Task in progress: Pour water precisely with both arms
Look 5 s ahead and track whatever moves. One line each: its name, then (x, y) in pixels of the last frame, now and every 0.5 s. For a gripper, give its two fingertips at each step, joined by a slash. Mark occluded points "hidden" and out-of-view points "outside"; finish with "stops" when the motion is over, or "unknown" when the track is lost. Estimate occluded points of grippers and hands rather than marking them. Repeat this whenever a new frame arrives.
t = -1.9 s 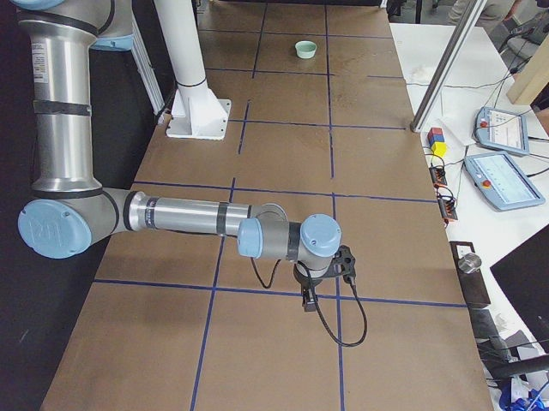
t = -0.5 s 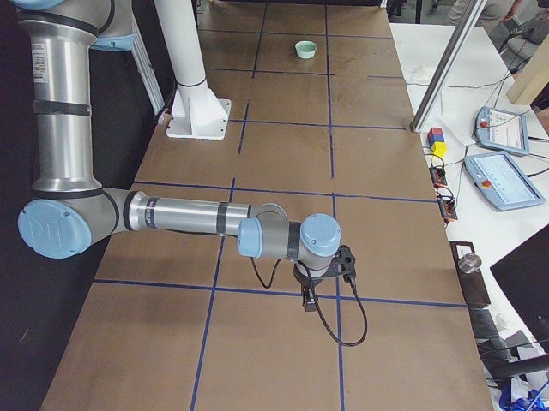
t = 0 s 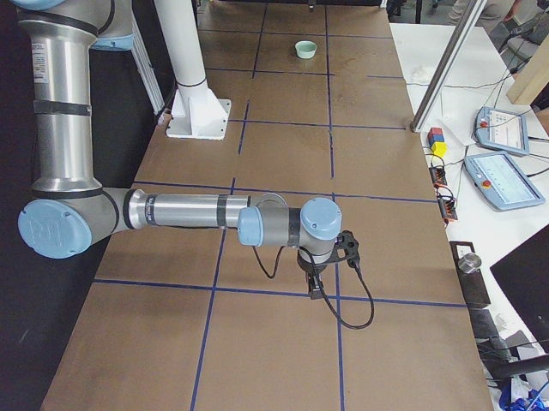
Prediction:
pale green bowl: (305, 50) (305, 50) (306, 50) (307, 51) (308, 51) (310, 67) (313, 85) (315, 103) (313, 111) (311, 119) (311, 119)
robot's left gripper: outside/(313, 7) (310, 23)/(311, 29) (306, 36)/(306, 42) (304, 42)/(305, 45) (307, 44)/(307, 44) (314, 47)/(314, 47) (318, 70)/(318, 70) (315, 98)/(315, 98) (312, 110)/(312, 110) (310, 110)/(312, 113) (311, 100)/(316, 109)

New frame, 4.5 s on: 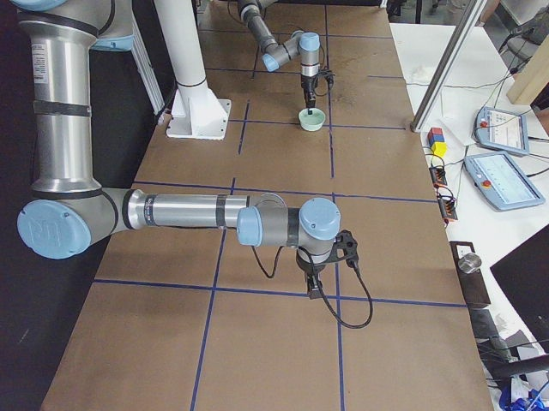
robot's left gripper: (310, 110)/(311, 113) (311, 101)/(316, 109) (315, 78)/(317, 86) (318, 55)/(318, 63) stops
robot's right gripper: (305, 262)/(311, 292) (306, 259)/(313, 289) (309, 245)/(318, 273) (312, 228)/(322, 254) (307, 197)/(314, 222) (297, 193)/(301, 216) (293, 199)/(295, 221) (294, 218)/(295, 239) (296, 227)/(297, 248) (303, 229)/(304, 250) (309, 225)/(309, 246)

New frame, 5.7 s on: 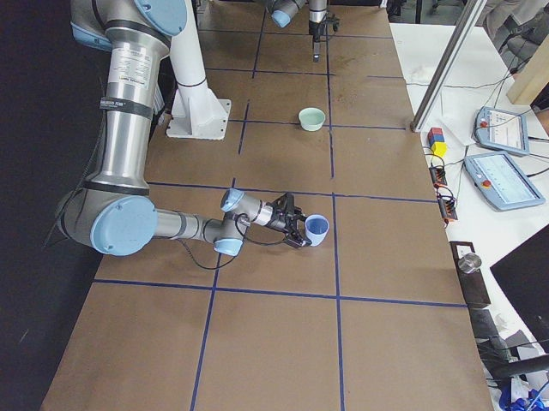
light blue cup: (316, 230) (316, 230) (316, 230) (317, 229) (318, 228) (319, 228) (321, 218) (324, 197) (328, 175) (328, 155) (323, 139)
robot's right gripper: (311, 223)/(312, 244) (312, 223)/(313, 244) (313, 223)/(314, 244) (317, 221)/(317, 241) (321, 222)/(322, 241) (322, 224)/(323, 242) (325, 219)/(326, 236) (326, 194)/(330, 208) (329, 170)/(336, 181) (331, 144)/(340, 149) (322, 117)/(330, 118)

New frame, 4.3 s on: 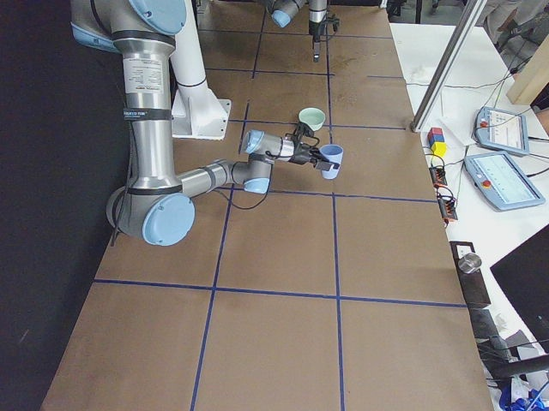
light blue cup: (330, 161) (325, 145) (319, 129) (315, 116) stops
robot's right gripper: (332, 154)/(340, 163) (326, 123)/(334, 126) (316, 115)/(323, 114) (315, 120)/(322, 118) (316, 120)/(324, 113) (316, 120)/(324, 112) stops

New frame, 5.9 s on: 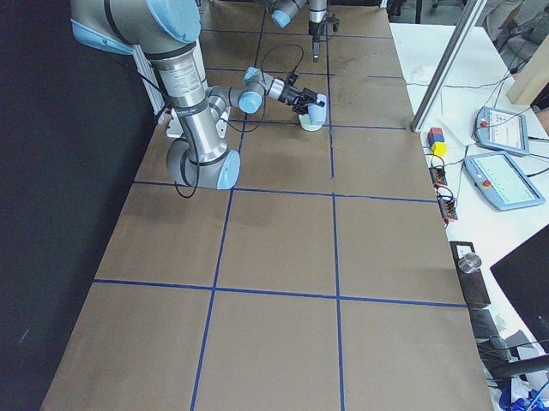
light blue cup: (317, 110) (318, 110) (318, 133) (317, 157) (317, 181) (317, 210) (317, 236) (317, 236) (317, 236) (317, 238) (317, 241)
robot's right gripper: (318, 115)/(325, 107) (319, 111)/(325, 110) (323, 108)/(326, 117) (322, 136)/(324, 149) (319, 173)/(321, 189) (323, 211)/(324, 228) (321, 232)/(322, 249) (322, 232)/(322, 250) (322, 230)/(322, 248) (322, 231)/(322, 249) (321, 236)/(320, 256)

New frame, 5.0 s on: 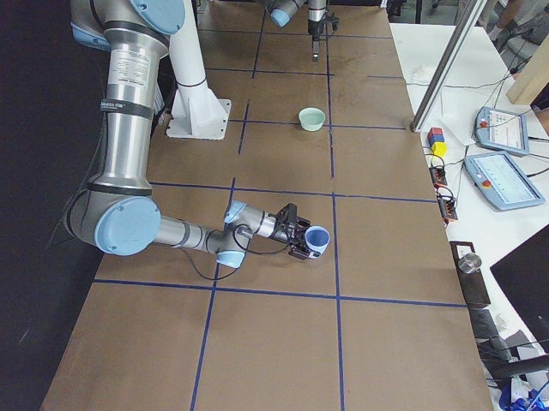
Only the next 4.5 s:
robot's left gripper: (317, 52)/(317, 60) (317, 52)/(317, 59) (317, 51)/(317, 59) (317, 51)/(317, 59) (317, 51)/(317, 59) (317, 52)/(317, 59) (316, 53)/(317, 60) (314, 59)/(316, 67) (312, 69)/(314, 77) (312, 81)/(315, 90)
robot's right gripper: (321, 236)/(320, 256) (320, 234)/(320, 255) (320, 232)/(320, 254) (323, 227)/(323, 250) (327, 221)/(328, 244) (334, 223)/(336, 248) (348, 231)/(351, 257) (344, 253)/(351, 282) (326, 267)/(331, 298) (313, 269)/(314, 300)

